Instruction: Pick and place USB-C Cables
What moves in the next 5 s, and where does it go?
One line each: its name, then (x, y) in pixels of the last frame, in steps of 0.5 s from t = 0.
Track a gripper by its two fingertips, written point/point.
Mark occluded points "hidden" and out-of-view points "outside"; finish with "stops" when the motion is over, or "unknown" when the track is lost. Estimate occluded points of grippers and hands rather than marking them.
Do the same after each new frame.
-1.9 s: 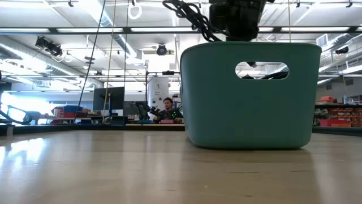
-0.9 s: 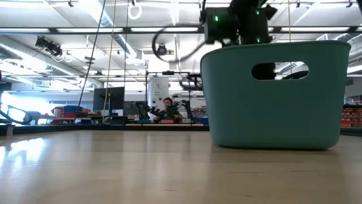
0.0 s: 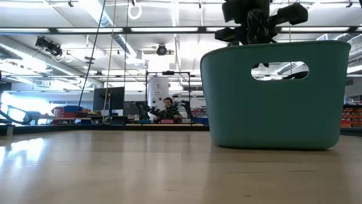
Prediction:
green plastic basket: (274, 95) (274, 95) (274, 95) (274, 95) (274, 95) (274, 95) (267, 93) (235, 84) (204, 75) (212, 87) (208, 92)
robot's right gripper: (257, 66)/(256, 66) (239, 79)/(237, 79) (245, 108)/(244, 108) (235, 92)/(226, 90) (235, 71)/(229, 71) (238, 78)/(234, 79) (245, 97)/(241, 98) (226, 98)/(226, 98) (186, 78)/(186, 78) (188, 95)/(188, 95) (176, 71)/(175, 72)

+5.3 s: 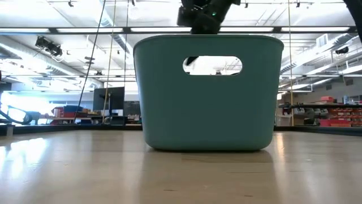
green plastic basket: (208, 92) (208, 92) (208, 92) (208, 92) (191, 92) (182, 92) (181, 93) (186, 94) (196, 95) (208, 95) (224, 97)
robot's left gripper: outside outside (167, 36)/(169, 25) (174, 89)/(172, 86) (167, 90)/(167, 90) stops
robot's right gripper: (188, 62)/(187, 64) (245, 38)/(245, 42) outside outside outside outside outside (255, 13)/(262, 29) (242, 60)/(250, 69) (244, 78)/(249, 83) (253, 84)/(254, 84)

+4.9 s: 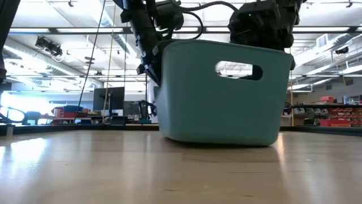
green plastic basket: (223, 95) (228, 105) (219, 106) (212, 107) (214, 108) (226, 107) (231, 108) stops
coiled black USB-C cable: (244, 86) (235, 92) (236, 93) (236, 94) (236, 95) (244, 94) (250, 95) stops
robot's left gripper: (168, 90)/(168, 90) (162, 87)/(163, 87) (141, 79)/(142, 79) (134, 70)/(135, 69) (143, 76)/(144, 76) (153, 77)/(155, 76) (164, 74)/(166, 73) (160, 76)/(161, 74) (160, 79)/(162, 77) (163, 82)/(171, 77) (163, 103)/(173, 99)
robot's right gripper: (252, 83)/(252, 84) (252, 91)/(252, 91) (226, 86)/(226, 86) (216, 86)/(216, 86) (209, 91)/(209, 91) (204, 79)/(205, 82) (197, 67)/(198, 71) (200, 13)/(202, 16) outside outside outside

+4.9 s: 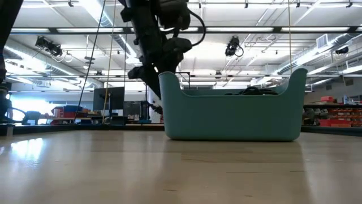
green plastic basket: (232, 108) (227, 105) (227, 99) (242, 98) (236, 97) (224, 93) (222, 90) (222, 96) (224, 96) stops
coiled black USB-C cable: (252, 96) (252, 92) (228, 82) (239, 83) (238, 83) (226, 76) (220, 71) (226, 78) (228, 78) (231, 78) (236, 76)
robot's left gripper: (163, 99)/(172, 95) (165, 101)/(169, 100) (167, 99)/(167, 99) (189, 91)/(191, 90) (179, 96)/(180, 96) (158, 97)/(159, 96) (156, 87)/(156, 87) stops
robot's right gripper: outside outside outside outside outside outside outside (305, 26)/(304, 31) (308, 34)/(311, 54) (301, 68)/(304, 80) (302, 96)/(302, 97)

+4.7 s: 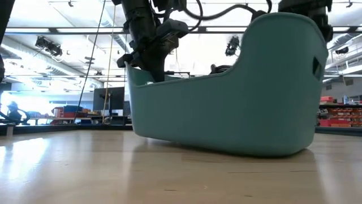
green plastic basket: (228, 95) (225, 94) (213, 93) (199, 94) (200, 102) (199, 108) (201, 108) stops
coiled black USB-C cable: (233, 77) (238, 76) (232, 77) (219, 81) (221, 90) (219, 93) (222, 94) stops
robot's left gripper: (160, 87)/(161, 86) (159, 86)/(160, 86) (151, 80)/(152, 80) (143, 69)/(144, 68) (146, 79)/(146, 79) (147, 92)/(147, 92) (147, 94)/(151, 93) (148, 93)/(152, 92) (152, 68)/(155, 66) (142, 48)/(145, 46) (95, 48)/(97, 48)
robot's right gripper: (307, 85)/(308, 93) (290, 89)/(290, 89) (253, 82)/(253, 82) (236, 81)/(236, 81) (236, 93)/(236, 93) (235, 98)/(235, 98) (232, 96)/(233, 97) (231, 95)/(233, 96) (218, 72)/(220, 75) (209, 51)/(212, 56) (240, 37)/(242, 42)

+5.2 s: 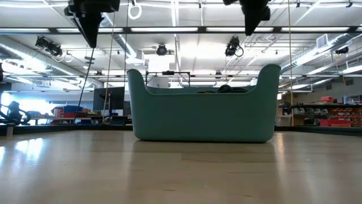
green plastic basket: (203, 107) (203, 107) (203, 107) (200, 107) (196, 107) (190, 108) (185, 108) (178, 108) (178, 108) (178, 108) (185, 108)
coiled black USB-C cable: (223, 94) (223, 94) (223, 94) (220, 94) (215, 95) (209, 95) (205, 95) (200, 96) (200, 96) (200, 96) (206, 96)
robot's left gripper: (94, 47)/(94, 47) (75, 74)/(75, 74) (78, 93)/(78, 93) (93, 93)/(93, 93) (93, 93)/(93, 93) (93, 93)/(93, 93) (93, 94)/(93, 94) (92, 94)/(92, 94) (95, 93)/(95, 93) (108, 92)/(108, 92) (128, 97)/(128, 97)
robot's right gripper: (249, 33)/(249, 33) (282, 25)/(282, 25) (308, 81)/(308, 81) (291, 94)/(291, 94) (272, 98)/(272, 98) (259, 100)/(259, 100) (251, 101)/(251, 101) (240, 101)/(240, 101) (246, 93)/(246, 93) (241, 16)/(241, 16) outside

